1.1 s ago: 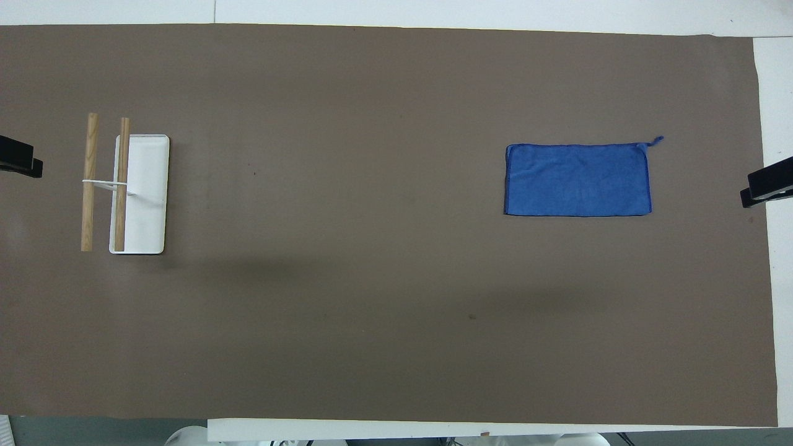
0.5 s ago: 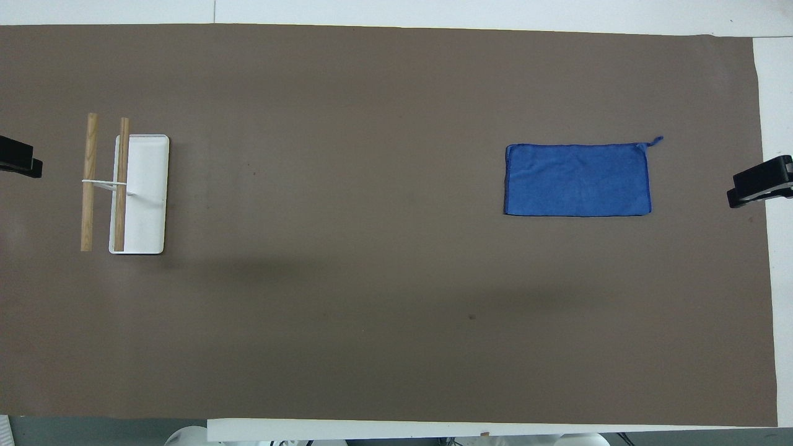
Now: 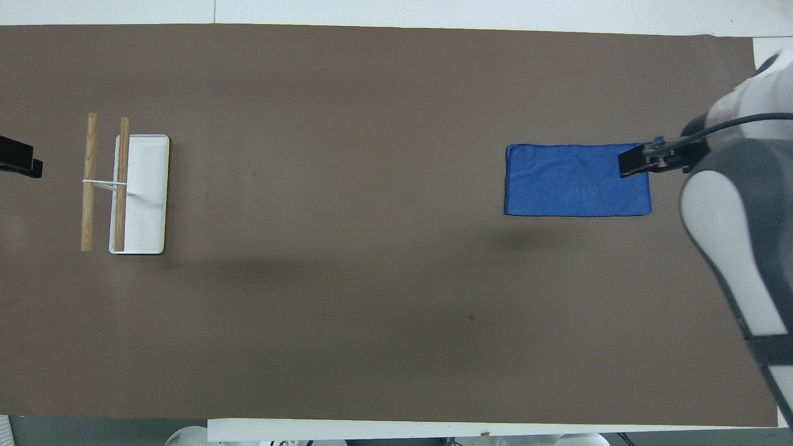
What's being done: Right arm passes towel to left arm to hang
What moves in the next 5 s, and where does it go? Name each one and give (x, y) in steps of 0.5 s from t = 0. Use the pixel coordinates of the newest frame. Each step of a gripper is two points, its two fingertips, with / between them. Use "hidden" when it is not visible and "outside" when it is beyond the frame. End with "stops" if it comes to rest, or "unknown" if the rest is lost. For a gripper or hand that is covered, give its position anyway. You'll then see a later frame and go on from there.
blue towel: (577, 180) (577, 180) (577, 180) (576, 181) (570, 184) (514, 187) (404, 199) (329, 215) (313, 222) stops
robot's left gripper: (29, 166)/outside (29, 166)/outside (31, 166)/outside (30, 166)/outside (25, 167)/outside (57, 125)/outside (161, 121)/(117, 166) (257, 160)/(226, 205) (275, 179)/(248, 219) (269, 200)/(267, 202) (269, 201)/(269, 202)
robot's right gripper: (682, 167)/(624, 171) (608, 189)/(563, 193) (604, 197)/(564, 203) (595, 199)/(569, 203) (584, 202)/(580, 203) (541, 177)/(537, 177) (398, 188)/(395, 185) (325, 203)/(323, 199) (315, 208)/(313, 204) stops

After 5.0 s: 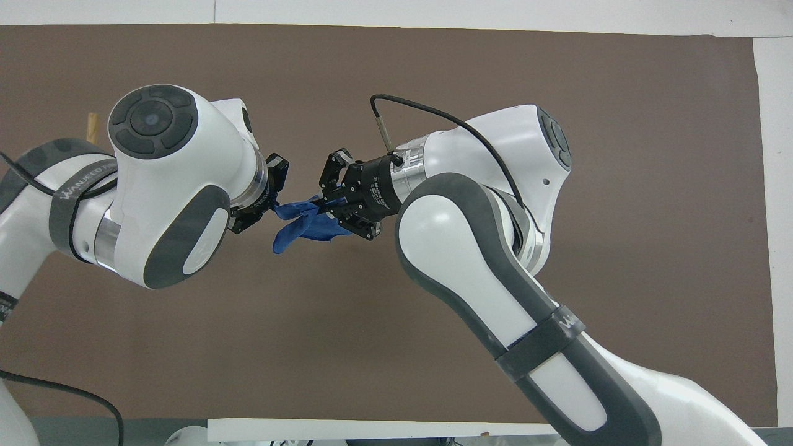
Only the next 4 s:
blue towel: (311, 224) (306, 216) (254, 203) (181, 190) (134, 185) (98, 174) (93, 171) (99, 171) (103, 177)
robot's left gripper: (269, 201)/(269, 202) (268, 198)/(267, 198) (213, 176)/(213, 177) (126, 159)/(125, 160) (60, 152)/(59, 153) (9, 140)/(8, 141) outside outside (1, 180)/(1, 181)
robot's right gripper: (315, 210)/(313, 205) (380, 212)/(347, 183) (572, 151)/(516, 147) (771, 145)/(697, 148) outside/(769, 193) outside/(755, 195) outside/(746, 200) outside/(745, 201) outside/(738, 203)

